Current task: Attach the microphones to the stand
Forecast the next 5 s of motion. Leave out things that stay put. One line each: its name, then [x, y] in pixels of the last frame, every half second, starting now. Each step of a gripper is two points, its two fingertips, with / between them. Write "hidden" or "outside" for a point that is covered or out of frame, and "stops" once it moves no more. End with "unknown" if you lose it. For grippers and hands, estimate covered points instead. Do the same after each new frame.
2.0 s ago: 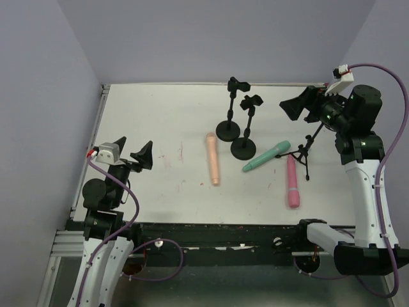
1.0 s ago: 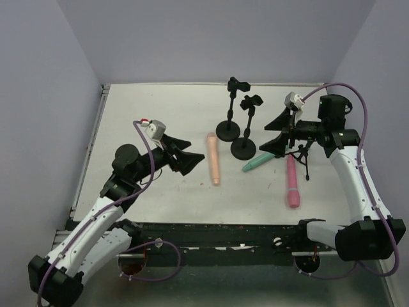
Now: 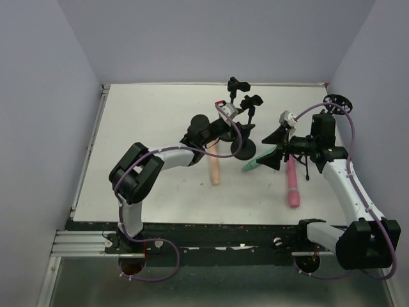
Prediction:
black round-base microphone stand: [247, 130] [248, 130] [248, 131] [230, 136] [199, 145] [184, 150] [184, 151] [185, 151] [182, 153] stops
robot's left gripper: [244, 110]/[254, 124] [254, 111]/[260, 118] [255, 112]/[259, 116] [254, 102]/[258, 107] [215, 117]/[220, 123] [188, 130]/[193, 134] [189, 129]/[194, 133] [174, 124]/[190, 135] [163, 132]/[183, 144] [160, 144]/[179, 158] [167, 146]/[183, 163]
robot's right gripper: [257, 159]/[262, 142] [257, 159]/[262, 141] [257, 159]/[262, 141] [257, 159]/[262, 141] [257, 159]/[262, 141] [256, 159]/[262, 142] [256, 159]/[262, 142] [256, 160]/[261, 143] [256, 160]/[261, 143] [256, 161]/[261, 145] [252, 164]/[256, 149]

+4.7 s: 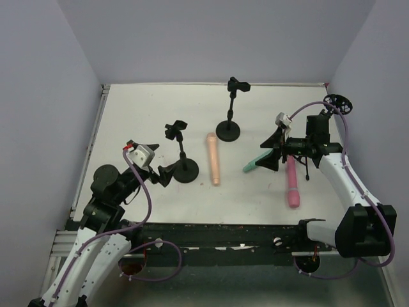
peach microphone: [213, 159] [213, 159] [213, 159] [213, 159] [215, 158] [216, 157] [220, 142] [224, 122] [226, 115] [225, 124] [226, 126]
robot's left gripper: [160, 145]/[179, 162] [160, 146]/[179, 159] [142, 153]/[165, 162] [138, 153]/[161, 161] [139, 153]/[162, 161] [138, 153]/[161, 162] [138, 154]/[161, 163] [154, 146]/[171, 161] [196, 121]/[204, 135] [218, 108]/[230, 116] [219, 108]/[231, 117]
robot's right gripper: [256, 162]/[261, 146] [242, 168]/[246, 153] [212, 169]/[226, 159] [208, 166]/[224, 159] [211, 164]/[222, 159] [214, 162]/[221, 159] [215, 150]/[222, 147] [228, 122]/[233, 115] [228, 129]/[229, 119] [228, 140]/[227, 132] [230, 138]/[229, 130]

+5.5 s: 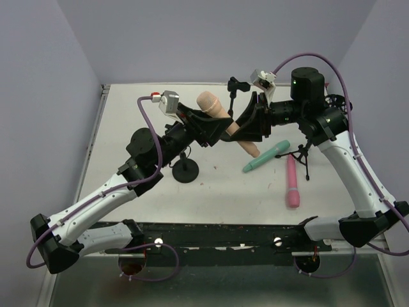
peach microphone: [228, 123] [225, 123] [223, 122] [222, 121] [220, 122] [214, 125] [210, 125] [204, 122] [197, 117] [191, 117] [189, 118]
robot's left gripper: [223, 112]/[232, 118] [227, 114]/[232, 118] [223, 112]/[228, 117] [223, 112]/[228, 116] [181, 127]/[195, 150] [155, 127]/[173, 145] [159, 120]/[171, 142] [164, 117]/[172, 139] [169, 120]/[175, 140] [171, 127]/[174, 139] [170, 124]/[176, 145]
robot's right gripper: [230, 137]/[229, 129] [230, 141]/[229, 130] [230, 150]/[228, 134] [230, 149]/[229, 141] [230, 147]/[228, 139] [225, 148]/[223, 141] [222, 142]/[220, 134] [214, 141]/[211, 133] [207, 137]/[204, 129] [204, 138]/[201, 130] [201, 138]/[198, 131]

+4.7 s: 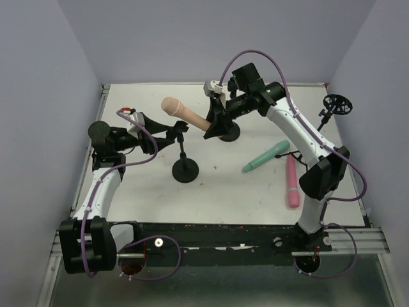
black round-base microphone stand: [182, 153] [182, 153] [185, 136] [184, 118] [195, 118] [187, 118] [193, 118] [189, 118] [190, 118] [196, 121] [193, 143]
peach microphone: [190, 117] [187, 119] [188, 118] [183, 122] [205, 121] [222, 122] [226, 123] [226, 123] [227, 123] stops
robot's left gripper: [171, 128]/[175, 140] [170, 125]/[176, 144] [173, 133]/[174, 136] [172, 132]/[174, 136] [168, 107]/[182, 114] [179, 107]/[196, 103] [174, 115]/[188, 111] [186, 122]/[197, 115] [191, 121]/[197, 116] [196, 124]/[199, 122] [189, 150]/[192, 148]
robot's right gripper: [203, 138]/[201, 130] [201, 139]/[198, 131] [200, 139]/[197, 132] [197, 142]/[195, 135] [212, 145]/[211, 137] [231, 145]/[231, 137] [232, 146]/[231, 137] [233, 146]/[232, 137] stops

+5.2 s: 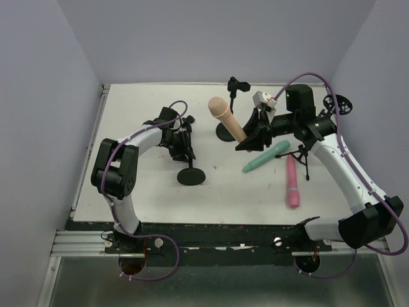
black round-base microphone stand: [190, 153] [191, 154] [192, 154] [193, 154] [194, 147] [195, 135] [203, 140] [201, 144] stops
robot's left gripper: [188, 160]/[195, 157] [189, 137]/[199, 132] [187, 146]/[197, 142] [191, 145]/[197, 143] [193, 143]/[195, 142] [191, 117]/[192, 116] [206, 131]/[208, 131] [203, 135]/[204, 136] [197, 132]/[204, 135] [184, 136]/[201, 147] [169, 118]/[186, 138]

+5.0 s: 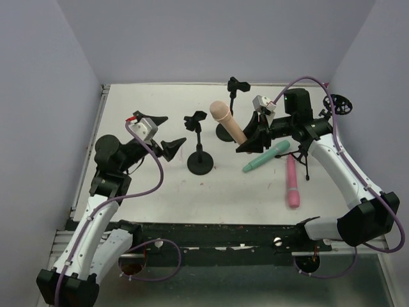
peach microphone: [231, 126] [228, 123] [224, 114] [217, 108] [214, 107] [210, 108] [203, 114] stops
robot's left gripper: [169, 118]/[186, 137] [175, 116]/[184, 138] [179, 115]/[187, 137] [185, 108]/[192, 128] [190, 110]/[195, 129] [192, 120]/[194, 126] [192, 120]/[194, 127] [191, 114]/[194, 133] [181, 111]/[190, 134] [165, 122]/[181, 139] [183, 140]/[198, 154]
robot's right gripper: [236, 149]/[235, 141] [234, 145]/[233, 137] [231, 135]/[230, 127] [224, 131]/[222, 123] [221, 130]/[220, 123] [218, 128]/[217, 121] [212, 134]/[211, 127] [212, 134]/[211, 126] [214, 140]/[212, 122] [218, 135]/[218, 113] [241, 152]/[242, 129]

